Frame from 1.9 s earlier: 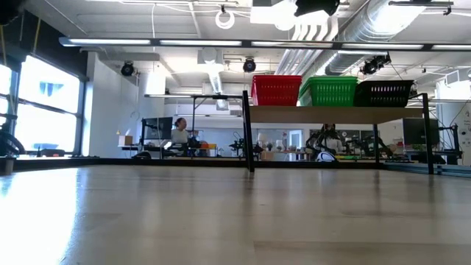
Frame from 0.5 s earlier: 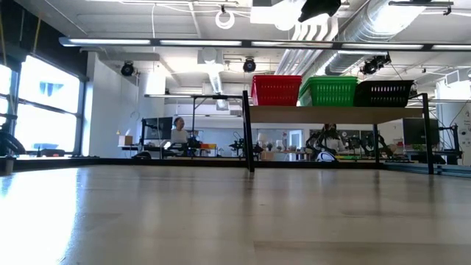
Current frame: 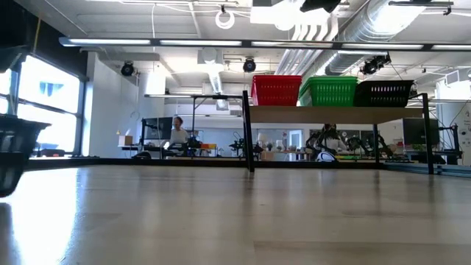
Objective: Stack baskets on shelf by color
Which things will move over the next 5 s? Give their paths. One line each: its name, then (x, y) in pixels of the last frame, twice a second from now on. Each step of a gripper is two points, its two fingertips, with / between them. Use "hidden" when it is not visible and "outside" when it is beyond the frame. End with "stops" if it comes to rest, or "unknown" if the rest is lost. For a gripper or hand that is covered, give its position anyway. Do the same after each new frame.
black plastic basket: (10, 153) (108, 120) (187, 93) (207, 89) (215, 92) (226, 97) (239, 105) (253, 118) (267, 114) (288, 77) (320, 42)
robot's left gripper: outside (78, 128)/(80, 127) (176, 99)/(177, 99) (186, 100)/(187, 100) (192, 98)/(193, 98) (196, 95)/(197, 95) (212, 88)/(214, 86) (212, 90)/(221, 81) (212, 90)/(220, 79) (209, 78)/(214, 68) (207, 76)/(212, 66)
robot's right gripper: (306, 2)/(301, 10) outside/(302, 2) outside/(280, 4) (238, 3)/(230, 12) (223, 73)/(218, 77) (224, 88)/(222, 91) (237, 105)/(237, 105) (240, 112)/(240, 112) (259, 101)/(259, 101) (279, 46)/(279, 46) (318, 25)/(318, 25)

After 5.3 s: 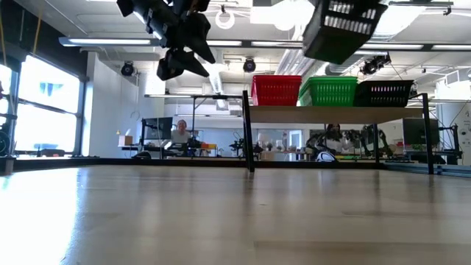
black plastic basket: (343, 29) (372, 27) (381, 37) (378, 55) (377, 64) (375, 74) (375, 75) (376, 77) (380, 81) (381, 84) (383, 90)
robot's left gripper: (208, 76)/(213, 66) (222, 65)/(227, 55) stops
robot's right gripper: (347, 18)/(347, 18) (382, 22)/(382, 22) (395, 35)/(395, 35) (383, 50)/(383, 50) (380, 59)/(380, 59) (384, 70)/(384, 70) (384, 74)/(384, 74) (384, 74)/(384, 74) (388, 74)/(384, 73) (385, 59)/(384, 58) (387, 70)/(385, 69)

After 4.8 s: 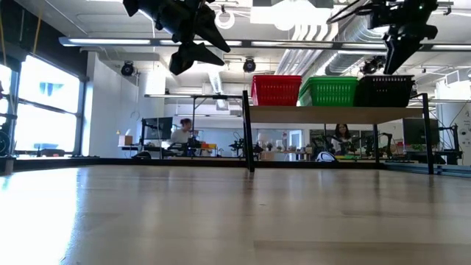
robot's left gripper: (223, 64)/(229, 54) (221, 40)/(223, 27) (185, 15)/(184, 3) (142, 28)/(136, 16) (118, 33)/(110, 20) (119, 66)/(112, 54) (122, 71)/(116, 59) stops
robot's right gripper: (387, 74)/(385, 74) (376, 46)/(377, 47) (350, 16)/(352, 20) outside outside outside (359, 0)/(358, 8) (359, 38)/(356, 45) (366, 69)/(363, 76) (366, 90)/(364, 96) (367, 90)/(364, 96)

